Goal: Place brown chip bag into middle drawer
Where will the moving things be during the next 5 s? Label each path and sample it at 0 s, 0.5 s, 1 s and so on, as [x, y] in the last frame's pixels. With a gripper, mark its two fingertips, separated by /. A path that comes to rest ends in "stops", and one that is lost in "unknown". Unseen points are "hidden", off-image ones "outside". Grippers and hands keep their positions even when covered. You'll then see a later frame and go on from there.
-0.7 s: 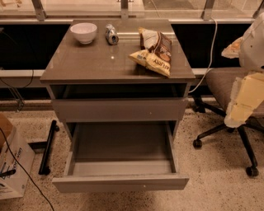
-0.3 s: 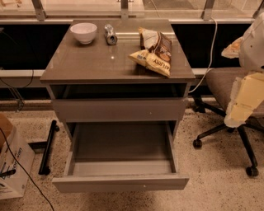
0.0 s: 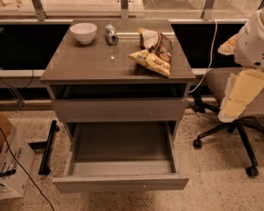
robot gripper: [225, 119]/[220, 51] [206, 109]/[205, 49] [191, 100]/[194, 46] [187, 94]/[191, 44] [171, 88]/[179, 43] [150, 82]/[163, 42] [135, 75]/[150, 42] [134, 69]/[147, 41] [134, 66]/[145, 44] [136, 63]/[143, 51] [143, 59]/[146, 52]

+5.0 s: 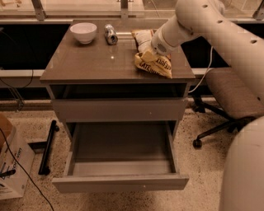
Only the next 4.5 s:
brown chip bag: [153, 54] [158, 56] [164, 65] [171, 87] [168, 107] [159, 124] [150, 138] [144, 148] [143, 151] [144, 153]
robot gripper: [143, 59]/[146, 52] [149, 52]/[152, 45] [156, 55]/[158, 47] [164, 75]/[166, 66] [161, 94]/[162, 85] [152, 113]/[153, 104] [144, 127]/[146, 120] [139, 138]/[140, 132] [139, 142]/[140, 136] [139, 143]/[141, 137]

